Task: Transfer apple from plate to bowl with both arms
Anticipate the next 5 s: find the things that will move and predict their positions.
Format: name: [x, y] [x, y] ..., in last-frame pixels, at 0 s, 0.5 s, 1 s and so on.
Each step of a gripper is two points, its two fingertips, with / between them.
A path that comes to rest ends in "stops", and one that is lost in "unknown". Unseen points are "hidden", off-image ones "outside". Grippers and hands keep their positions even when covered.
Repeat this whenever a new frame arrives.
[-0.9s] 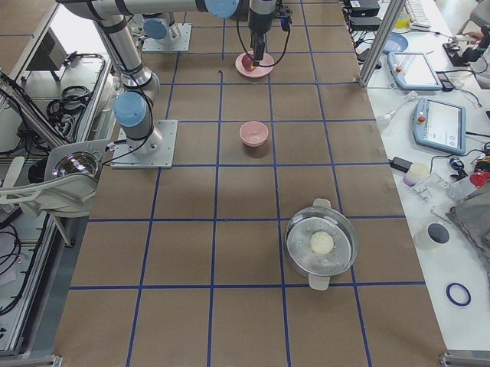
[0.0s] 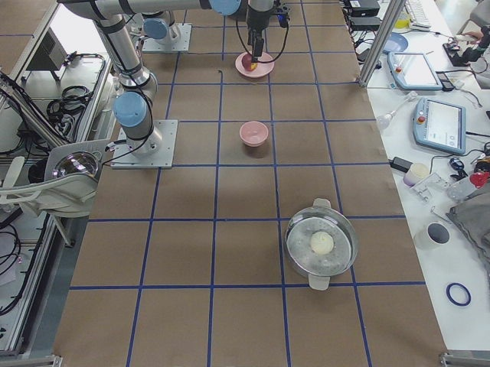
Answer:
robot's left gripper: outside outside outside outside outside outside outside [257, 1]/[263, 10] [249, 35]/[259, 44] [246, 51]/[256, 60] [245, 55]/[255, 64]
robot's right gripper: [251, 46]/[254, 62] [251, 47]/[254, 63] [255, 48]/[258, 64] [257, 48]/[260, 65] [257, 49]/[260, 65] [257, 49]/[260, 65] [265, 58]/[268, 75] [268, 99]/[270, 117] [260, 122]/[262, 140] [255, 133]/[257, 151] [250, 144]/[250, 148]

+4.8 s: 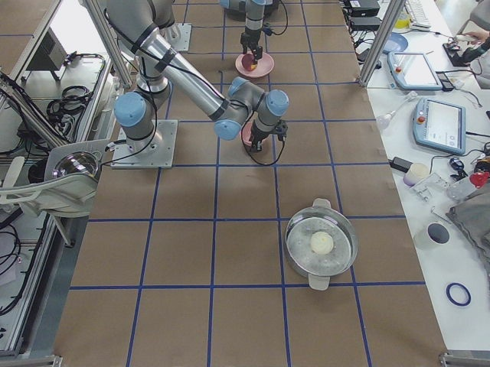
red-yellow apple: [249, 63] hidden hidden hidden hidden hidden [251, 89] [251, 94] stops
small pink bowl: [253, 134] [256, 120] [257, 108] [254, 103] [252, 99] stops
robot's left gripper: [246, 54]/[255, 63] [247, 58]/[254, 65] [255, 54]/[261, 61] [263, 49]/[269, 55] [258, 57]/[267, 61] [249, 71]/[260, 74] [247, 86]/[258, 90] [246, 87]/[260, 92] [264, 58]/[273, 63] [266, 9]/[268, 16] outside
robot's right gripper: [252, 139]/[252, 152] [254, 142]/[254, 143] [256, 115]/[256, 116] [250, 105]/[249, 106] [251, 101]/[249, 109] [266, 94]/[265, 110] [275, 90]/[274, 106] [272, 80]/[271, 96] [272, 67]/[272, 83] [267, 52]/[269, 67] [265, 51]/[267, 66]

